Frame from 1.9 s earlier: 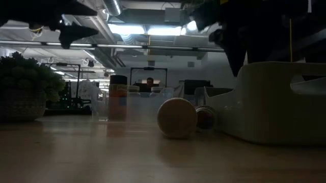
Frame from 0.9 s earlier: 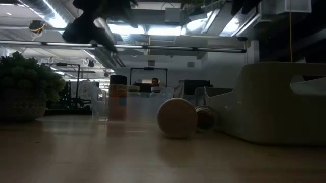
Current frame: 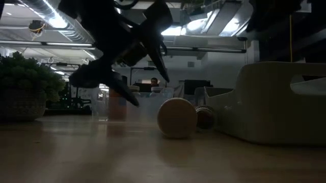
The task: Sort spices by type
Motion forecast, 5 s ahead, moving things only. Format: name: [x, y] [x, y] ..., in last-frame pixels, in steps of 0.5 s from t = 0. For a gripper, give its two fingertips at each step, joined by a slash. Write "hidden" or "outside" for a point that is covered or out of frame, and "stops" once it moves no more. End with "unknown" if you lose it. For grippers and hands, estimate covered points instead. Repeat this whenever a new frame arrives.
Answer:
spice bottle with purple label and black cap: [176, 116] [176, 116] [180, 116] [177, 116] [175, 116] [176, 101] [180, 76] [180, 62] [167, 53] [148, 59] [146, 81]
small glass jar of reddish spice: [204, 117] [204, 117] [205, 117] [205, 117] [204, 117] [197, 117] [186, 117] [172, 117] [157, 117] [145, 117] [142, 117]
robot's left gripper: [139, 102]/[167, 81] [149, 115]/[177, 93] [159, 123]/[187, 101] [162, 135]/[190, 113] [166, 132]/[184, 119] [166, 124]/[181, 112] [177, 78]/[188, 64] [184, 64]/[193, 55] [165, 49]/[174, 45] [143, 63]/[153, 62] [144, 84]/[154, 84]
robot's right gripper: [257, 31]/[248, 31] [254, 57]/[244, 57] [248, 60]/[238, 61] [248, 60]/[238, 61] [251, 60]/[239, 62] [252, 61]/[240, 62] [254, 59]/[241, 62] [236, 33]/[226, 40] stops

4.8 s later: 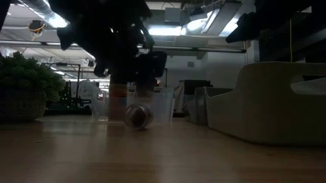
spice bottle with purple label and black cap: [145, 78] [147, 87] [148, 96] [152, 96] [152, 96] [151, 97] [149, 97] [146, 97] stops
small glass jar of reddish spice: [139, 116] [147, 117] [156, 118] [150, 117] [141, 117] [145, 117] [149, 117] stops
orange spice bottle with black cap: [118, 98] [118, 98] [119, 98] [122, 97] [122, 97] [122, 93] [122, 89] [123, 93] [122, 98] stops
robot's left gripper: [143, 78]/[153, 79] [145, 90]/[156, 91] [145, 96]/[156, 96] [148, 101]/[159, 101] [148, 102]/[159, 102] [146, 102]/[161, 102] [146, 103]/[161, 103] [146, 99]/[162, 98] [149, 94]/[164, 93] [150, 84]/[165, 82] [153, 58]/[167, 52]

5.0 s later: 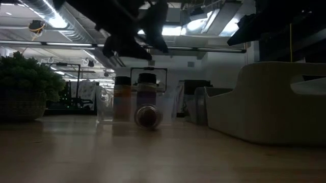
small glass jar of reddish spice: [148, 117] [145, 116] [146, 117] [149, 117] [152, 117] [154, 117] [155, 117] [162, 109] [190, 71] [203, 48] [204, 44]
robot's left gripper: [153, 58]/[167, 52] [153, 59]/[167, 39] [129, 91]/[148, 75] [138, 105]/[158, 90] [138, 119]/[159, 104] [144, 130]/[165, 116] [147, 128]/[162, 119] [152, 123]/[166, 112] [188, 79]/[200, 58] [199, 61]/[209, 41] [201, 56]/[210, 35]
robot's right gripper: [238, 38]/[229, 45] [238, 38]/[229, 45] [238, 38]/[229, 45] [239, 38]/[229, 45] [239, 39]/[229, 46] [240, 40]/[230, 47] [240, 41]/[230, 47] [240, 41]/[230, 47] [246, 37]/[232, 46] [228, 31]/[214, 42] [219, 34]/[205, 44]

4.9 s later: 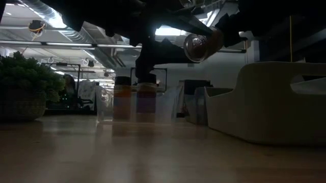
small glass jar of reddish spice: [204, 45] [205, 40] [206, 35] [207, 34] [207, 34] [238, 49] [277, 68] [303, 84] [308, 95] [314, 106] hidden
white plastic bin with handles: [271, 105] [271, 105] [271, 105] [271, 105] [271, 105] [271, 105] [271, 105] [273, 105] [277, 106] [282, 106] [283, 106]
robot's left gripper: [201, 57]/[210, 36] [204, 50]/[212, 29] [204, 49]/[212, 28] [204, 49]/[212, 27] [203, 53]/[213, 25] [206, 54]/[213, 18] [206, 60]/[213, 28] [205, 61]/[212, 31] [205, 62]/[212, 32] [204, 65]/[211, 35] [187, 40]/[191, 12]
robot's right gripper: [220, 31]/[205, 42] [218, 27]/[200, 41] [219, 19]/[202, 34] [221, 18]/[204, 32] [220, 18]/[204, 31] [242, 33]/[224, 44] [275, 69]/[255, 77] [290, 84]/[268, 90] [288, 108]/[267, 110] [290, 110]/[265, 112] [294, 101]/[267, 104]

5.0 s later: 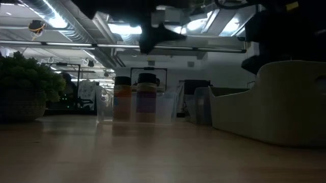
robot's left gripper: [187, 40]/[191, 12] outside outside outside [88, 9]/outside [85, 20]/[74, 7] [89, 35]/[78, 22] [89, 37]/[78, 24] [89, 40]/[79, 27] [89, 41]/[79, 28] [88, 46]/[79, 32]
robot's right gripper: [294, 101]/[267, 104] [295, 48]/[268, 57] outside outside outside outside/[271, 1] [276, 1]/[260, 20] [262, 23]/[251, 39] [257, 45]/[249, 58] [254, 56]/[247, 68] [257, 50]/[249, 62]

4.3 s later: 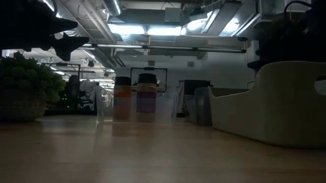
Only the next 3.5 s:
robot's left gripper: [89, 41]/[79, 28] [89, 41]/[79, 28] [88, 48]/[78, 34] [88, 49]/[78, 38] [88, 49]/[78, 41] stops
robot's right gripper: [256, 54]/[248, 66] [255, 55]/[248, 67] [258, 47]/[251, 57] [252, 57]/[249, 63] stops

